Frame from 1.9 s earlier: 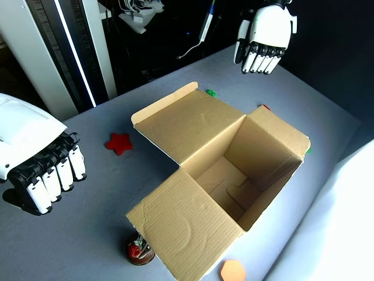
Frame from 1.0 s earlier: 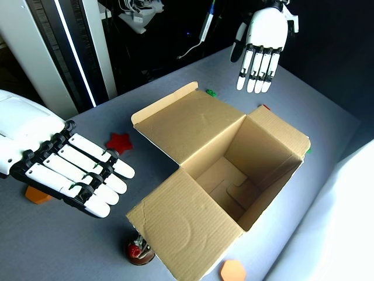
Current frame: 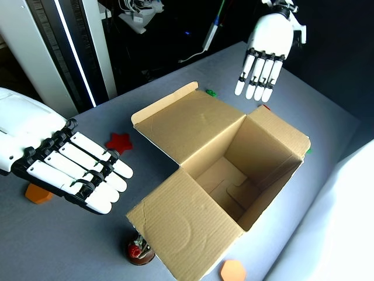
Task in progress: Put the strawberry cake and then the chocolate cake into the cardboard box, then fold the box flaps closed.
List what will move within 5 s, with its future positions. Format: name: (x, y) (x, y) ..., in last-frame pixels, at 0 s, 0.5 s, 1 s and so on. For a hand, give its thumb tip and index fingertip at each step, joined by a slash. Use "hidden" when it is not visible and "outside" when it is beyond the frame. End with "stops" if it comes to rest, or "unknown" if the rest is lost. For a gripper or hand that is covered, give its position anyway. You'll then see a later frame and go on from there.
right robot hand: (248, 71)/(237, 94) (252, 88)/(243, 108) (257, 104)/(250, 122) (257, 113)/(250, 131) (257, 122)/(250, 140) (260, 129)/(253, 148) (263, 133)/(257, 148) (263, 133)/(258, 145) (263, 132)/(258, 143) (266, 116)/(262, 127) (270, 100)/(265, 110)

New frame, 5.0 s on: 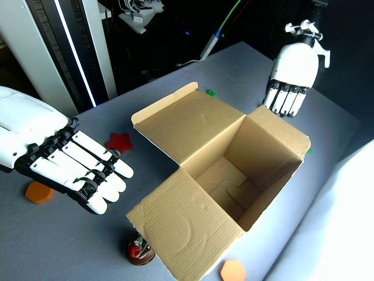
red and cream strawberry cake: hidden hidden hidden (288, 97) (276, 124) (269, 135) (263, 148) (226, 193) (202, 194) (206, 195) (211, 196)
left robot hand: (74, 193)/(131, 174) (67, 202)/(131, 181) (58, 211)/(126, 190) (58, 211)/(126, 190) (50, 220)/(122, 202) (42, 238)/(109, 227) (36, 253)/(100, 249) (35, 258)/(97, 262) (71, 221)/(120, 270) (93, 225)/(138, 270) (114, 228)/(156, 270)
right robot hand: (270, 100)/(265, 110) (280, 85)/(276, 97) (290, 81)/(283, 93) (269, 97)/(255, 110) (258, 122)/(244, 139) (251, 132)/(236, 150) (245, 139)/(227, 171) (245, 132)/(230, 169) (256, 95)/(264, 145) (251, 83)/(259, 129) (245, 72)/(253, 112)

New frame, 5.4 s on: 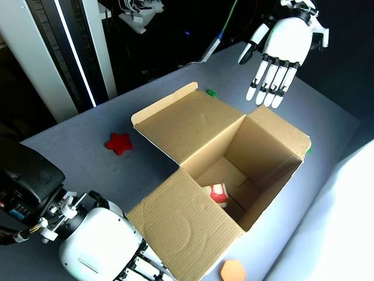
brown chocolate cake: (140, 249) (140, 250) (135, 253) (119, 268) (116, 280) hidden hidden hidden hidden (235, 202) hidden
left robot hand: (131, 231)/(171, 269) (132, 234)/(161, 261) (128, 239)/(149, 259) (111, 259)/(132, 277) (126, 243)/(155, 251) (173, 180)/(213, 185) (207, 149)/(242, 148) (218, 161)/(249, 156) (218, 158)/(267, 149) (212, 149)/(277, 141) (173, 159)/(229, 191)
right robot hand: (241, 63)/(248, 99) (241, 60)/(253, 95) (242, 58)/(256, 92) (243, 60)/(258, 94) (244, 69)/(259, 102) (240, 79)/(254, 112) (235, 87)/(248, 119) (231, 91)/(245, 123) (234, 93)/(250, 124) (238, 95)/(257, 123) (245, 94)/(268, 123)

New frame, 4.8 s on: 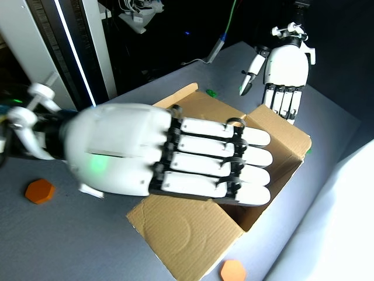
cardboard box: (220, 174) (220, 174) (219, 175) (219, 176) (219, 176) (221, 172) (226, 167) (226, 168) (225, 167) stops
left robot hand: (205, 143)/(268, 139) (126, 183)/(171, 270) (123, 187)/(165, 258) (121, 192)/(159, 245) (118, 196)/(153, 233) (145, 176)/(182, 218) (161, 155)/(212, 190) (170, 151)/(221, 185) (163, 158)/(211, 198) (122, 180)/(162, 248) (108, 186)/(144, 265)
right robot hand: (241, 94)/(262, 122) (251, 95)/(277, 124) (248, 98)/(269, 132) (244, 101)/(260, 139) (241, 104)/(252, 146) (242, 107)/(250, 149) (250, 99)/(261, 141) (258, 86)/(273, 125) (245, 80)/(253, 115) (215, 78)/(215, 108) (195, 82)/(194, 107)

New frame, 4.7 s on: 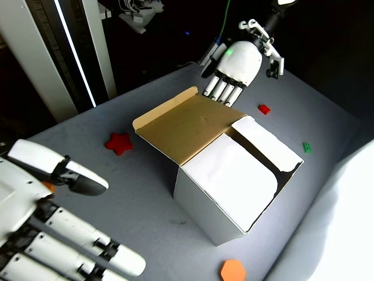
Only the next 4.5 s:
cardboard box: (224, 165) (224, 165) (234, 163) (239, 174) (238, 178) stops
left robot hand: (105, 188)/(142, 268) (109, 184)/(145, 263) (109, 185)/(145, 265) (109, 185)/(145, 266) (109, 185)/(145, 265) (110, 184)/(147, 263) (111, 182)/(148, 259) (111, 182)/(141, 251) (106, 186)/(125, 237) (102, 191)/(109, 223)
right robot hand: (203, 77)/(200, 105) (189, 85)/(191, 108) (202, 71)/(201, 102) (221, 81)/(223, 118) (232, 110)/(239, 155) (233, 106)/(239, 150) (232, 88)/(238, 127) (228, 69)/(234, 99) (220, 61)/(226, 80) (212, 54)/(218, 60)

